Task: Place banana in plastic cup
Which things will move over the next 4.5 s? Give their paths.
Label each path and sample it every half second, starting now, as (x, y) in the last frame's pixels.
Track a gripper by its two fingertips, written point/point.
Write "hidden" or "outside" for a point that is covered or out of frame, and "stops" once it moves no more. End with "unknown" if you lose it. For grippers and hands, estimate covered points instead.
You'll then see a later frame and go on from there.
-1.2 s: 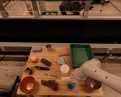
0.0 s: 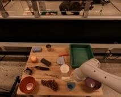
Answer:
yellow banana: (68, 80) (68, 80) (68, 80) (68, 81) (67, 83) (67, 84) (67, 84) (68, 85) stops
robot's right gripper: (71, 80)/(71, 78) (72, 81)/(71, 77) (71, 79)/(71, 78) (71, 80)/(70, 79) (70, 83)/(70, 81) (70, 83)/(70, 82) (71, 83)/(71, 82) (72, 86)/(71, 81) (73, 91)/(71, 76) (73, 91)/(71, 75)

